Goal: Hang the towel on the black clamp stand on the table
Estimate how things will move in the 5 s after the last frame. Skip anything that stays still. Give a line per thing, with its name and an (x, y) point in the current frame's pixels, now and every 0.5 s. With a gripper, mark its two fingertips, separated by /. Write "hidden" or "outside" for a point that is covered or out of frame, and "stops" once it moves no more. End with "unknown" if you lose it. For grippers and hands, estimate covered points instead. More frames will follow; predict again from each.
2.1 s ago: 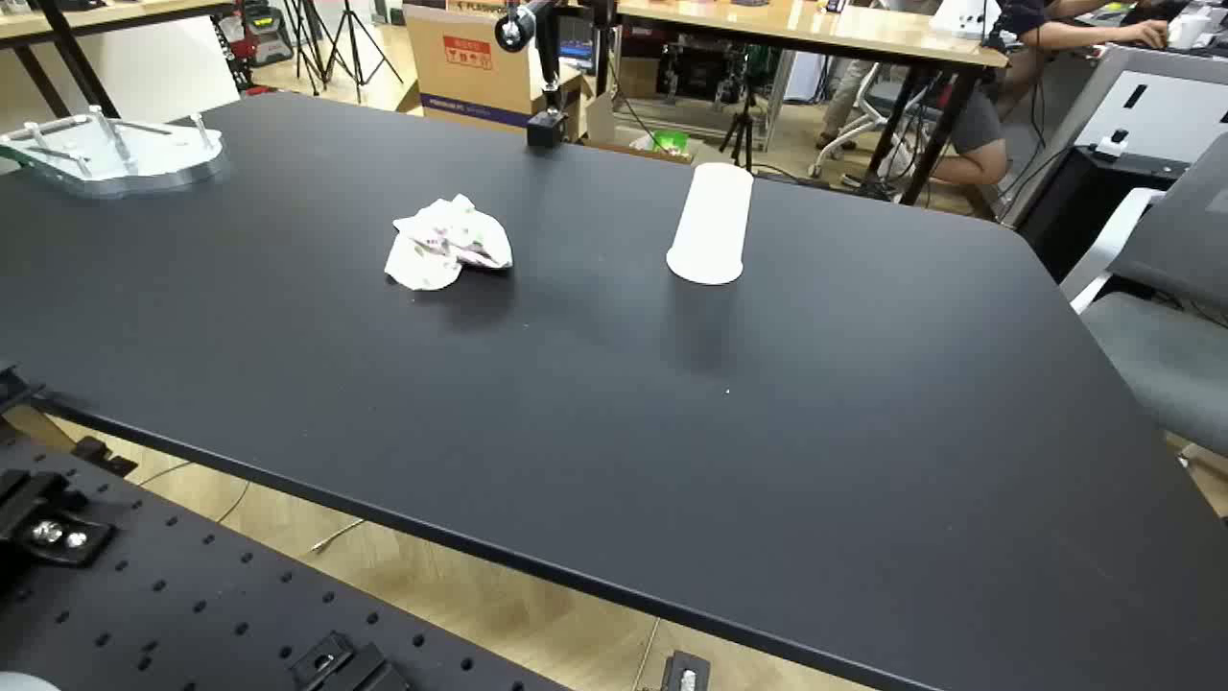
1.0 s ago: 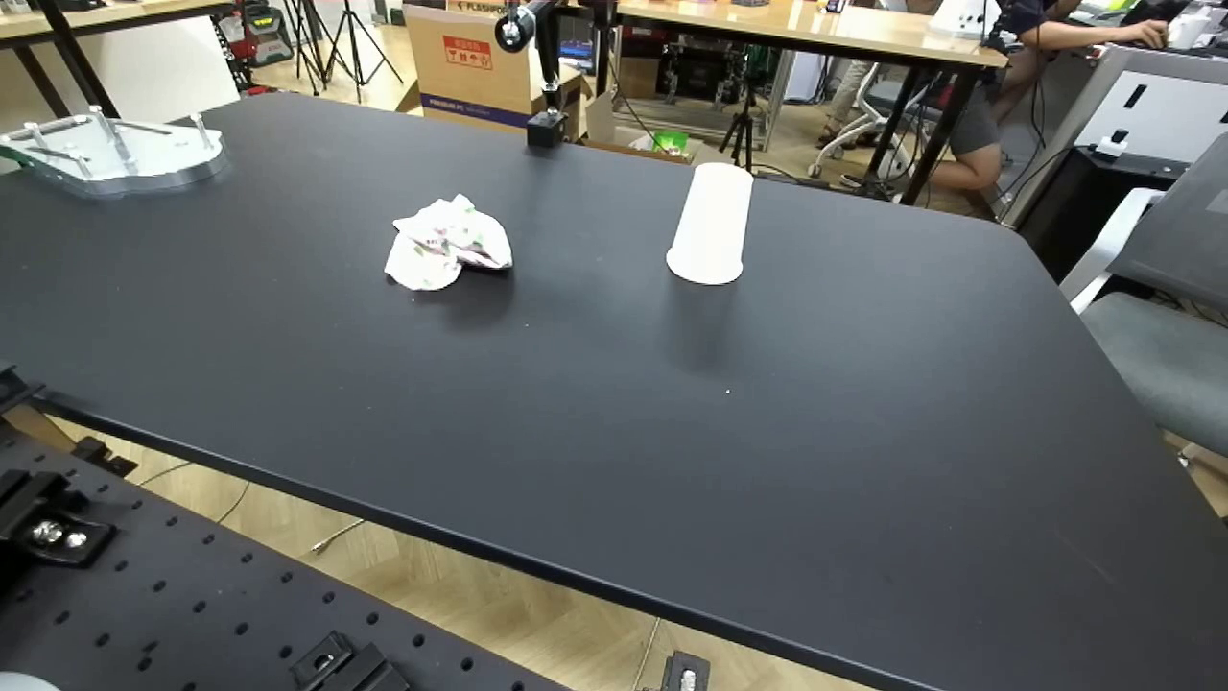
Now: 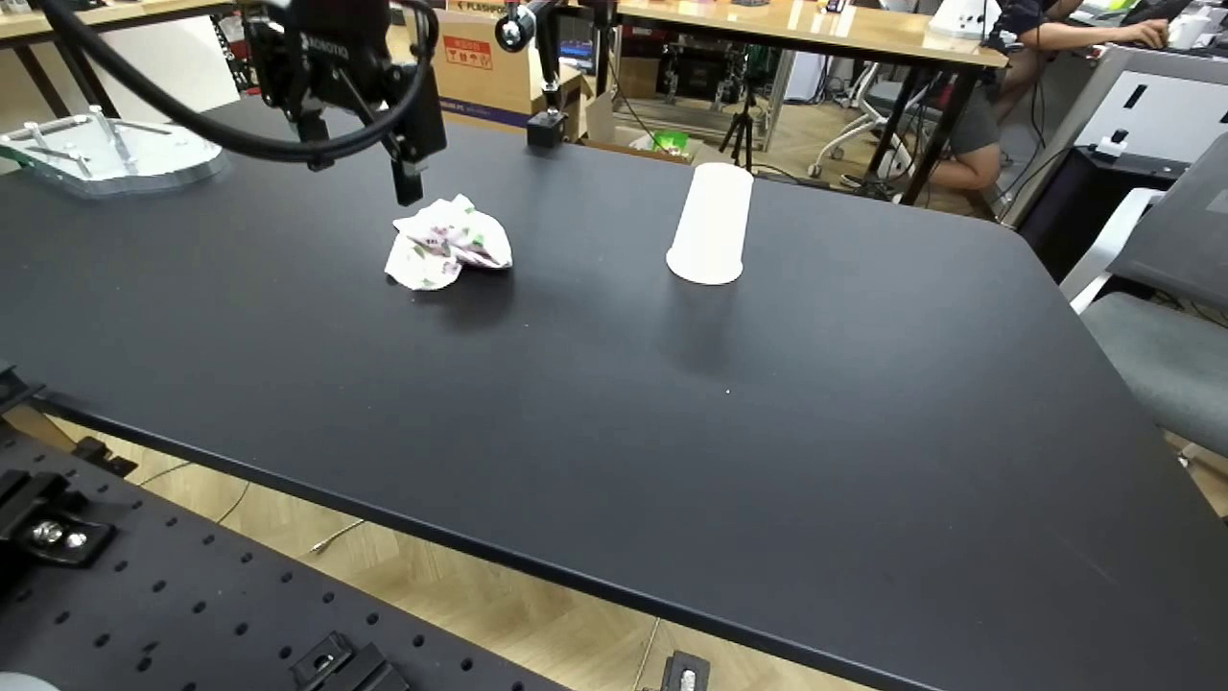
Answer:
white floral towel: (447, 242) (447, 242) (447, 242) (450, 243) (441, 220) (427, 185) (412, 150) (471, 22) (551, 10) (550, 12) (540, 12)
black robot gripper: (320, 167)/(411, 202) (376, 235)/(454, 254) (411, 246)/(487, 259) (439, 253)/(480, 262) (437, 221)/(460, 229) (423, 170)/(439, 178) (409, 119)/(418, 127) outside outside outside outside

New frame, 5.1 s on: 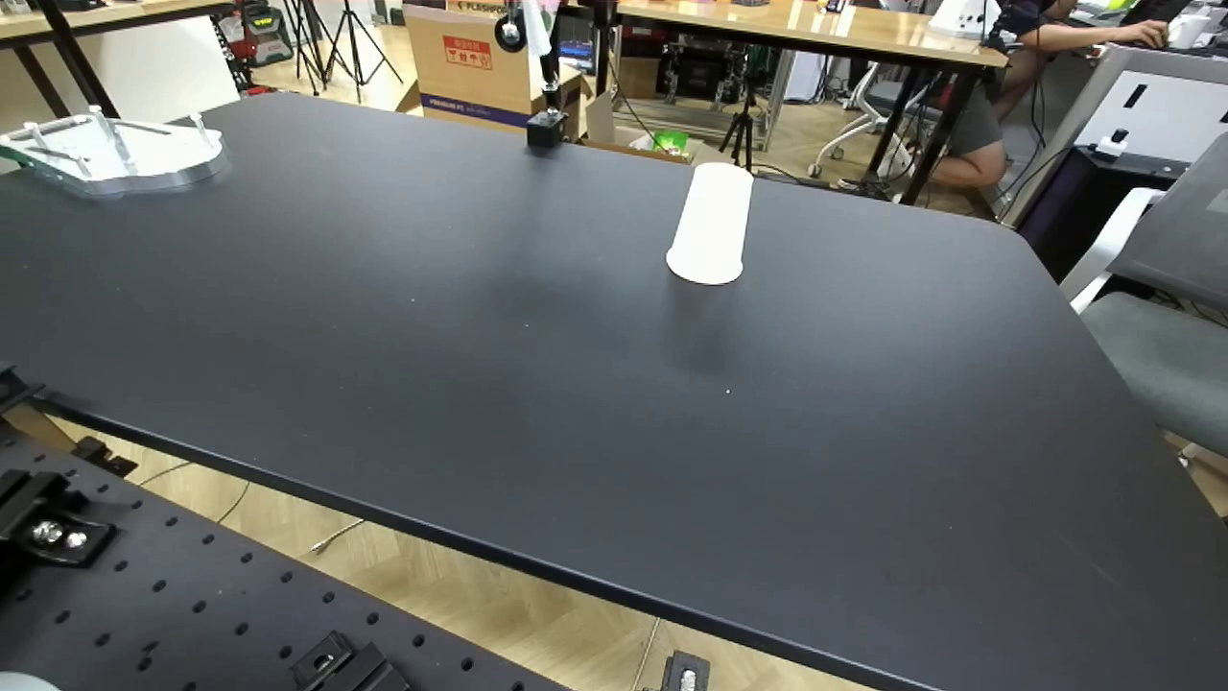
white floral towel: (539, 12) (531, 12) (526, 12) (535, 15) (540, 12) (531, 15) (520, 19) (504, 119) (488, 219) (485, 232) (485, 232)

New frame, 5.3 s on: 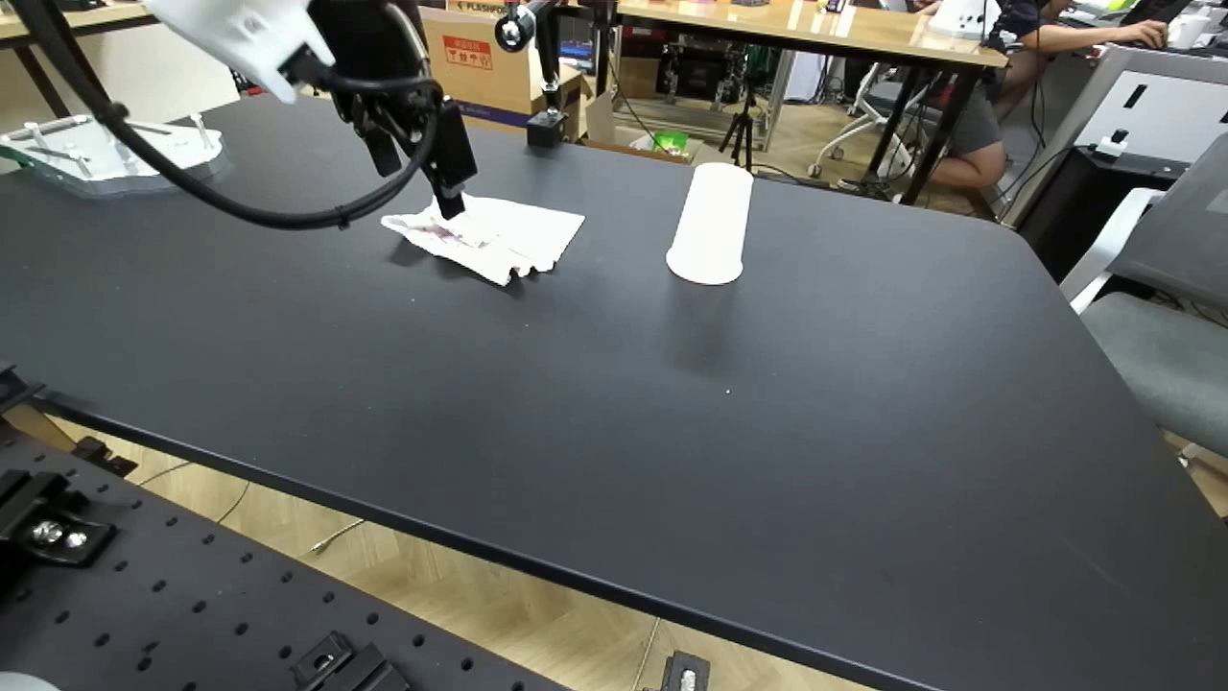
white floral towel: (485, 232) (485, 232) (488, 233) (482, 233) (469, 230) (469, 205) (522, 89) (562, 24) (572, 24) (555, 24) (548, 23)
black robot gripper: (390, 173)/(453, 215) (410, 194)/(470, 235) (440, 215)/(470, 236) (452, 206)/(462, 215) (447, 178)/(456, 186) (443, 155)/(451, 163) outside outside outside outside outside

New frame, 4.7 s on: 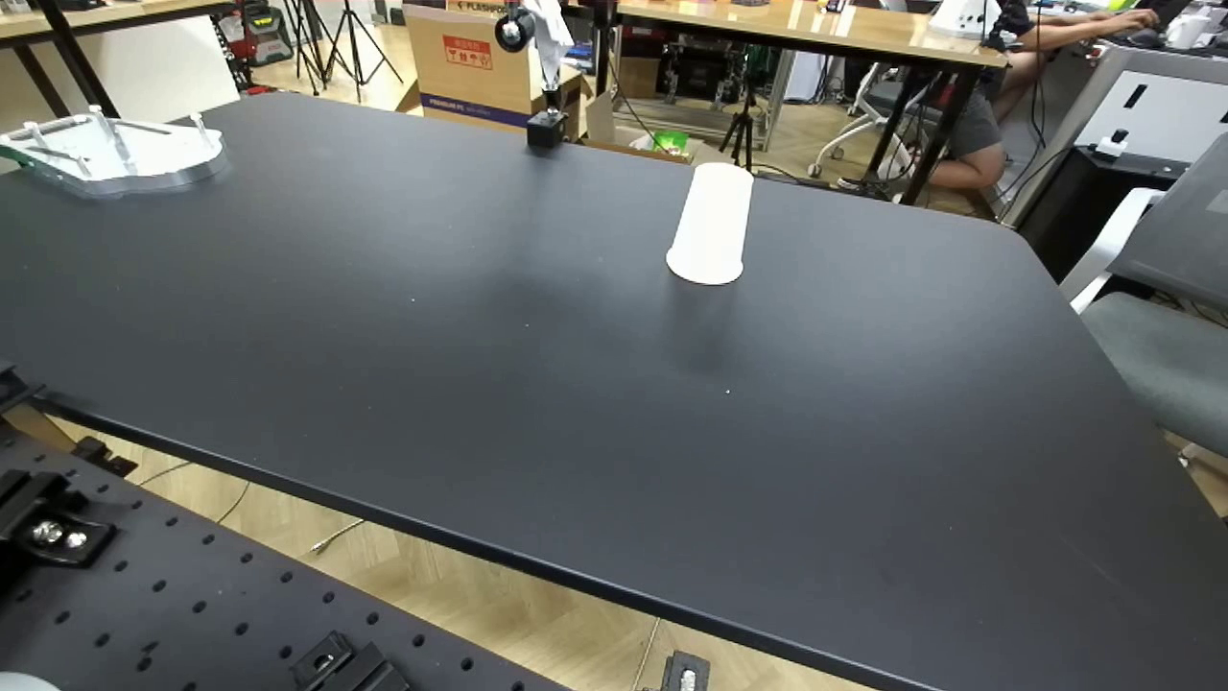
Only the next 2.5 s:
white floral towel: (549, 23) (547, 23) (546, 30) (544, 38) (543, 46) (541, 62)

